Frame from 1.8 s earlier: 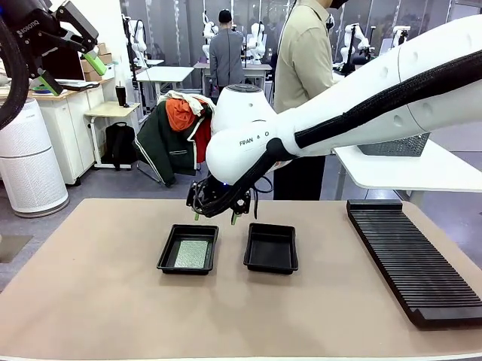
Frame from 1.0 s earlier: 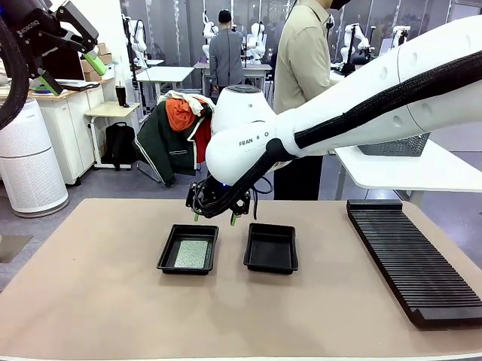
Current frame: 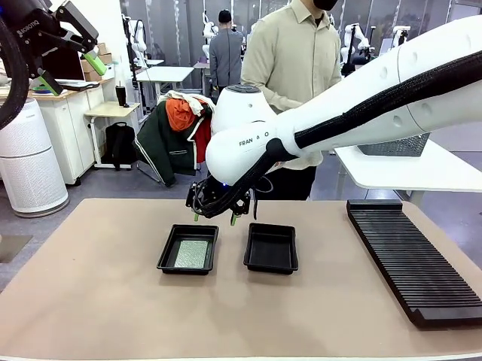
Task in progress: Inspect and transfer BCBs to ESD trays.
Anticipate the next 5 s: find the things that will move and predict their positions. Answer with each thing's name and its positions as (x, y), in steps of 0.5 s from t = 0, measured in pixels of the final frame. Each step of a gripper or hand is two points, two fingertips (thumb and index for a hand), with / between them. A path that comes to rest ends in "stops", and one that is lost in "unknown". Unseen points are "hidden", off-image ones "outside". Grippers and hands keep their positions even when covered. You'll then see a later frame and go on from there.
green circuit board: hidden hidden (414, 225) (413, 249) stops
hand on the left: outside outside outside outside outside (246, 184)/(242, 190) (264, 180)/(261, 187) (300, 184)/(294, 190) outside outside outside
hand on the right: outside outside (415, 212)/(420, 218) (414, 230)/(421, 238) (401, 194)/(416, 201) (346, 163)/(349, 166) outside outside (366, 142)/(372, 138) (391, 130)/(402, 123) (388, 132)/(399, 130)
robot's left gripper: (103, 73)/(63, 91) (104, 74)/(64, 92) (125, 92)/(87, 107) (136, 125)/(98, 135) (155, 166)/(119, 172) (169, 191)/(136, 196) (176, 215)/(144, 217) (176, 235)/(144, 235) (177, 247)/(146, 246) (179, 251)/(148, 250) (178, 250)/(147, 250)
robot's right gripper: (230, 223)/(197, 218) (230, 223)/(197, 218) (230, 222)/(197, 217) (238, 210)/(205, 201) (254, 213)/(221, 202) (263, 218)/(230, 205) stops

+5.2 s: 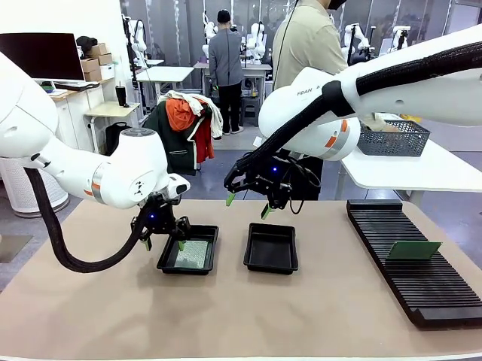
black plastic tray: (188, 249) (188, 249) (188, 249) (190, 250) (189, 248) (168, 243) (144, 236) (110, 236) (89, 240) (88, 246) (90, 247)
green circuit board: (191, 254) (191, 254) (191, 254) (193, 254) (191, 254) (172, 248) (148, 241) (116, 241) (95, 245) (94, 252) (96, 252)
robot's left gripper: (180, 249)/(151, 249) (181, 250)/(158, 250) (177, 250)/(164, 250) (172, 250)/(171, 250) (171, 249)/(170, 249) (160, 243)/(159, 243) (129, 236)/(128, 236) (80, 239)/(79, 239) (70, 242)/(69, 243) (71, 249)/(70, 249) (75, 247)/(67, 249)

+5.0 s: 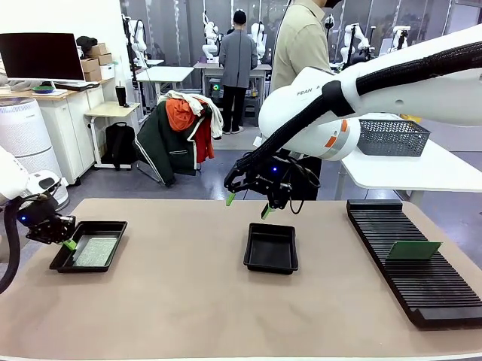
robot's left gripper: (75, 247)/(67, 249) (79, 243)/(61, 248) (75, 229)/(46, 231) (74, 216)/(40, 214) stops
robot's right gripper: (261, 216)/(228, 204) (261, 216)/(228, 204) (261, 216)/(228, 204) (261, 216)/(228, 204) (261, 216)/(228, 204) (261, 216)/(228, 204) (261, 216)/(228, 204) (264, 216)/(232, 203) (348, 201)/(317, 199) (454, 171)/(445, 183) outside

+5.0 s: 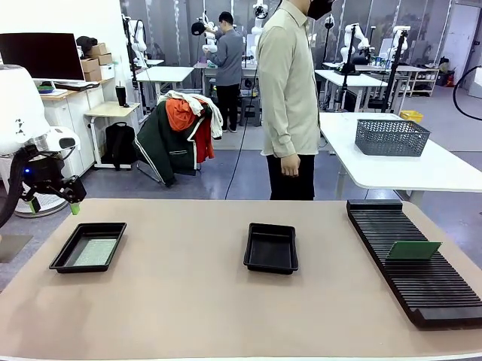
hand on the left: (298, 170)/(296, 177) (300, 170)/(299, 177) (308, 170)/(307, 177) (309, 172)/(307, 178) (313, 175)/(310, 182) (320, 180)/(317, 186) (323, 177)/(320, 183) (322, 173)/(319, 178) (320, 168)/(317, 173) (318, 164)/(315, 170) (318, 163)/(315, 168)
robot's right gripper: outside outside outside outside (455, 194)/(479, 224) (435, 214)/(456, 242) (421, 225)/(439, 252) (412, 234)/(428, 261) (410, 236)/(426, 263) (410, 236)/(425, 262) (414, 240)/(425, 261)

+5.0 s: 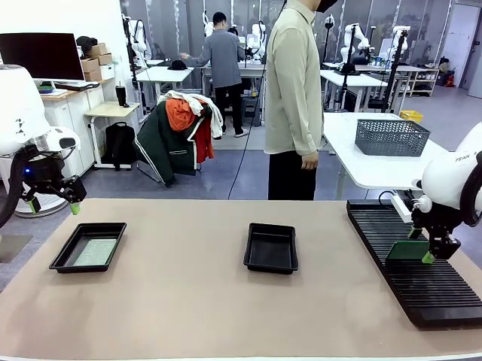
green circuit board: (413, 250) (413, 250) (413, 250) (412, 250) (417, 228) (452, 183) (471, 150) (479, 131) (461, 130) (431, 130) (395, 138)
hand on the left: (318, 163)/(315, 168) (318, 162)/(314, 168) (318, 170)/(313, 179) (325, 162)/(319, 180) (314, 180)/(307, 187) (318, 178)/(313, 183) (320, 178)/(315, 183) (321, 181)/(316, 187) (322, 175)/(317, 180) (323, 167)/(315, 174) (322, 161)/(313, 168)
robot's right gripper: (414, 240)/(425, 261) (416, 247)/(422, 259) (417, 250)/(419, 254) (417, 248)/(417, 249) (422, 227)/(422, 227) (457, 181)/(457, 181) outside outside outside (454, 125)/(455, 125) (399, 133)/(398, 133)

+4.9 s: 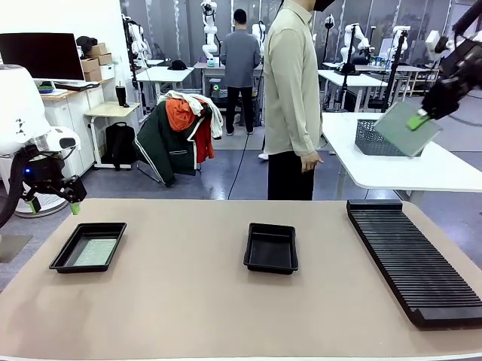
green circuit board: (407, 129) (344, 171) (289, 205) (267, 226) (265, 237) (266, 240) (266, 243) (267, 245) (268, 247) (271, 247) (271, 253)
hand on the left: (323, 162)/(313, 168) (319, 160)/(314, 165) (319, 162)/(315, 166) (320, 166)/(316, 171) (321, 170)/(317, 175) (320, 174)/(315, 180) (319, 179)/(313, 184) (317, 182)/(312, 187) (315, 184)/(310, 189) outside outside
robot's right gripper: (411, 129)/(411, 128) (347, 170)/(347, 169) (288, 207)/(288, 207) (268, 229)/(268, 228) (268, 238)/(268, 238) (269, 244)/(268, 243) (269, 244)/(268, 244) (270, 245)/(268, 243) (273, 248)/(262, 237) (284, 241)/(261, 225) (304, 225)/(273, 216)

